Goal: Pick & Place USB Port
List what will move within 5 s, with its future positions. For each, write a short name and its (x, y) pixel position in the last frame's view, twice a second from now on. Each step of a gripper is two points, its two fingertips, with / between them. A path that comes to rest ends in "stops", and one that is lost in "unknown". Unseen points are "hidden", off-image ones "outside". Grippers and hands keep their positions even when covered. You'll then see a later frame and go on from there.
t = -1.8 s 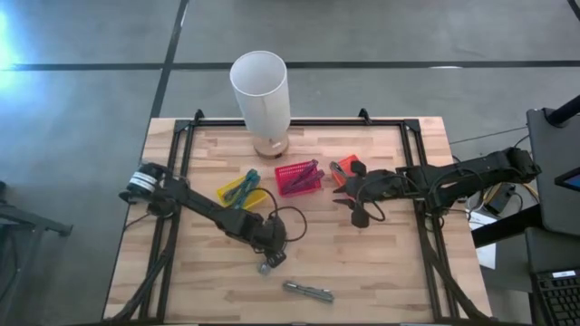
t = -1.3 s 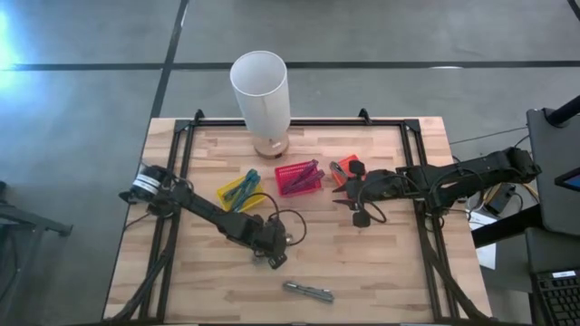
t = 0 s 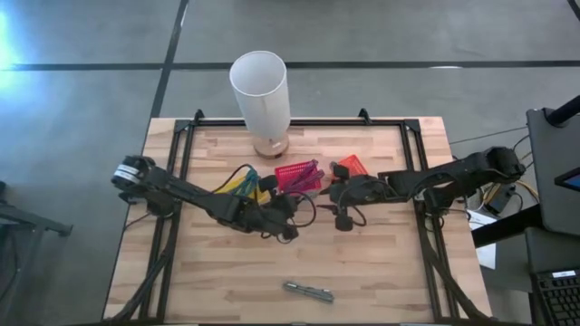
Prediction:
grey bundled USB cable: (297, 207) (301, 202) (301, 203) (304, 195) (311, 198) (314, 197) (317, 194) (349, 176) (357, 167) (353, 169) (352, 172)
robot's left gripper: (300, 197)/(300, 198) (296, 185)/(296, 186) (304, 195)/(305, 196) (309, 190)/(309, 191) (317, 193)/(317, 193) (317, 193)/(318, 194) (316, 189)/(318, 194) (308, 177)/(312, 185) stops
robot's right gripper: (318, 205)/(318, 196) (321, 200)/(321, 190) (322, 203)/(321, 193) (315, 203)/(315, 193) (311, 202)/(311, 193) (311, 198)/(311, 197) (311, 196)/(311, 196) (343, 177)/(343, 176) (361, 163)/(361, 163) (356, 178)/(356, 177) (355, 180)/(356, 179)

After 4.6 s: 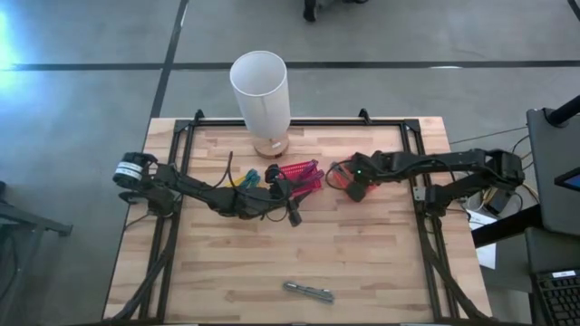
grey bundled USB cable: (308, 292) (308, 292) (308, 292) (308, 292) (308, 292) (308, 292) (308, 292) (307, 283) (307, 271) (315, 237) (324, 219)
robot's left gripper: (307, 181)/(311, 188) (307, 181)/(311, 189) (307, 182)/(311, 190) (312, 230)/(310, 238) (303, 250)/(301, 258) (305, 271)/(302, 279) (307, 284)/(306, 292) (297, 287)/(295, 292) (302, 270)/(302, 271) (305, 237)/(305, 238) (312, 217)/(312, 217)
robot's right gripper: (356, 179)/(356, 178) (355, 180)/(356, 178) (346, 176)/(350, 172) (341, 182)/(344, 176) (339, 181)/(342, 176) (340, 187)/(342, 182) (339, 199)/(341, 192) (339, 199)/(341, 192) (339, 199)/(340, 192) (347, 206)/(347, 197) (348, 214)/(346, 205)

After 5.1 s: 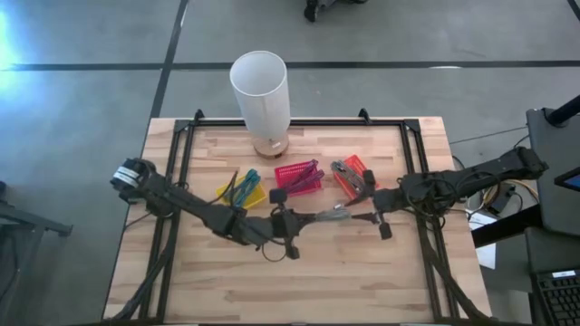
grey bundled USB cable: (326, 216) (328, 215) (328, 215) (330, 214) (332, 214) (335, 215) (341, 208) (353, 195) (366, 180) (363, 176) (358, 175)
robot's right gripper: (348, 217)/(345, 207) (343, 218)/(341, 209) (343, 214)/(340, 205) (342, 212)/(341, 206) (342, 209)/(342, 209) (342, 210)/(342, 209) (341, 207)/(341, 207) (354, 193)/(354, 193) (373, 177)/(373, 177) (367, 173)/(367, 173) (357, 177)/(357, 177)

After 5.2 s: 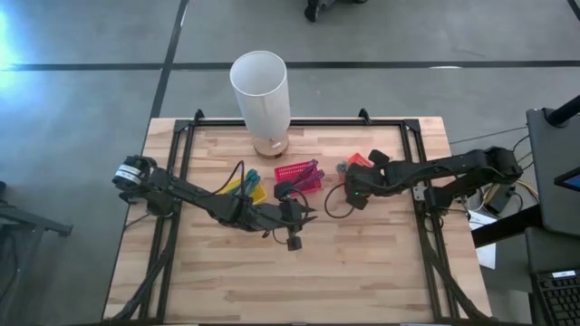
robot's left gripper: (315, 208)/(316, 214) (315, 208)/(316, 214) (315, 208)/(316, 214) (299, 193)/(301, 199) (270, 183)/(272, 189) (245, 181)/(247, 186) (233, 178)/(235, 184) (227, 175)/(229, 181) stops
robot's right gripper: (357, 176)/(357, 176) (356, 176)/(358, 172) (355, 172)/(359, 166) (370, 184)/(371, 179) (375, 197)/(375, 193) (376, 221)/(374, 217) (391, 213)/(389, 208) (389, 215)/(388, 211) (384, 219)/(382, 215) (378, 223)/(376, 220) (377, 223)/(376, 220)

